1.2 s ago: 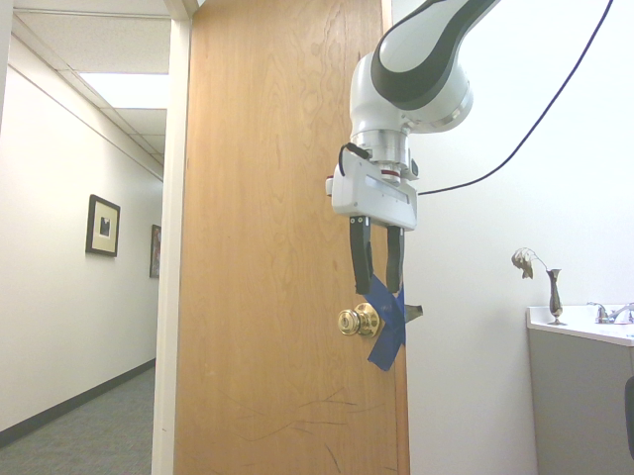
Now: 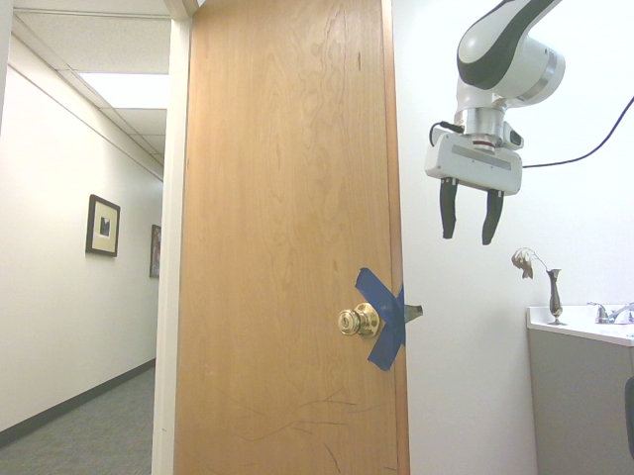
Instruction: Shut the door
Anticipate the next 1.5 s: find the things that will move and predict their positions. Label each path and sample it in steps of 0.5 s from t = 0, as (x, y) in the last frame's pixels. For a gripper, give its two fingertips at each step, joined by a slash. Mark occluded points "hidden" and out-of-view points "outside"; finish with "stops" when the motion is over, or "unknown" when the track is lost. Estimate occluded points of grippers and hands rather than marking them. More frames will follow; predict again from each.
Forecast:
wooden door with brass knobs: (291, 242) (291, 242) (249, 242) (185, 242)
robot gripper: (448, 237)/(485, 244) (436, 267)/(477, 273) (329, 288)/(373, 293) (223, 292)/(273, 295)

